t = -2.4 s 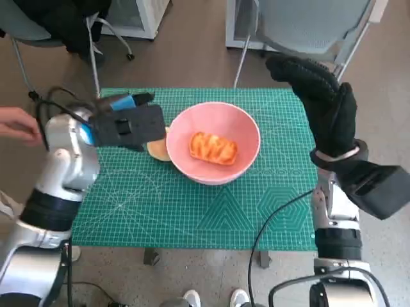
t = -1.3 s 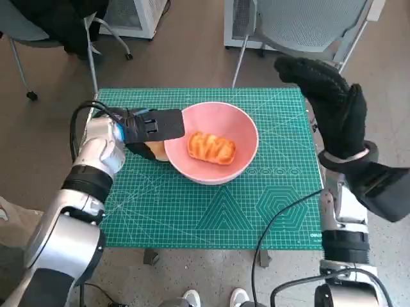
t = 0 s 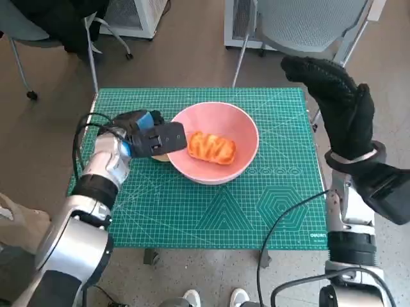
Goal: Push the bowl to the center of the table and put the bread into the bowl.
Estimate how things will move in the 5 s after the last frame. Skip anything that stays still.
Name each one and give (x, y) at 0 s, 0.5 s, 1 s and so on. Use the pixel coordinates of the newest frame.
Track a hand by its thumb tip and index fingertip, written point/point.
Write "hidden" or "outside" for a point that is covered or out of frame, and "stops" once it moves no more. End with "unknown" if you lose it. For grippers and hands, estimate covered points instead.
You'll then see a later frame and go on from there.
small round bread bun: (163, 146) (160, 151) (160, 152) (154, 150) (146, 147) (139, 145) (140, 144) (146, 132) (144, 132) (143, 134) hidden
left robot hand: (154, 154)/(163, 121) (152, 154)/(161, 122) (151, 153)/(159, 122) (145, 152)/(153, 120) (137, 150)/(145, 118) (130, 149)/(138, 116) (130, 147)/(139, 114) (137, 129)/(147, 99) (147, 98)/(160, 75) (158, 81)/(171, 66) (168, 84)/(181, 71)
right robot hand: (363, 85)/(283, 62) (362, 85)/(282, 63) (360, 86)/(281, 63) (358, 86)/(280, 64) (356, 87)/(278, 65) (354, 88)/(276, 66) (352, 88)/(275, 66) (350, 87)/(273, 65) (349, 86)/(272, 65) stops
human hand: outside outside outside outside outside outside outside outside outside (67, 120)/(81, 109) (117, 136)/(131, 122)

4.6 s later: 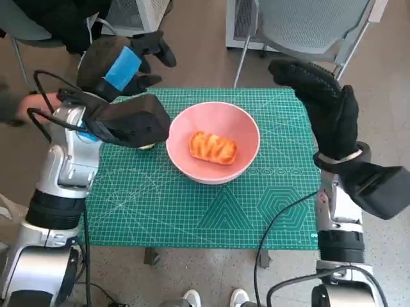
small round bread bun: (143, 134) hidden hidden hidden (139, 158) (139, 158) (139, 158) (140, 157) (141, 154) (141, 150) (138, 145)
left robot hand: (161, 79)/(174, 65) (170, 86)/(183, 73) (163, 99)/(172, 66) (156, 113)/(162, 58) (149, 131)/(153, 66) (142, 155)/(147, 98) (138, 174)/(142, 125) (140, 175)/(142, 131) (142, 170)/(145, 130) (144, 165)/(147, 130) (141, 159)/(145, 128)
right robot hand: (347, 86)/(270, 66) (347, 86)/(270, 66) (346, 86)/(269, 66) (346, 87)/(269, 66) (345, 87)/(268, 67) (343, 87)/(267, 67) (342, 88)/(265, 67) (343, 88)/(266, 67) (350, 89)/(272, 67) (356, 90)/(277, 67) (357, 90)/(279, 67)
human hand: (67, 120)/(81, 109) (129, 141)/(143, 125) (126, 151)/(139, 135) (124, 162)/(135, 144) (122, 168)/(133, 150) outside outside outside outside outside outside

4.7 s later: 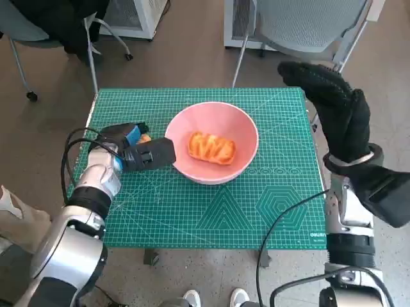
small round bread bun: (142, 148) (136, 142) (131, 111) (143, 81) (196, 102) (208, 119) (222, 128) (217, 127) stops
left robot hand: (144, 163)/(148, 129) (139, 156)/(144, 127) (137, 124)/(141, 95) (147, 102)/(158, 61) (196, 123)/(215, 83) (208, 139)/(227, 98) (202, 129)/(211, 70) (185, 83)/(175, 24) (148, 18)/(126, 1) (138, 21)/(110, 0) (131, 22)/(101, 0)
right robot hand: (358, 90)/(279, 67) (356, 90)/(278, 67) (355, 90)/(278, 67) (355, 89)/(277, 66) (345, 88)/(268, 68) (346, 88)/(269, 68) (346, 87)/(269, 67) (347, 82)/(268, 61) (344, 71)/(260, 46) (331, 67)/(245, 35) (322, 64)/(236, 28)

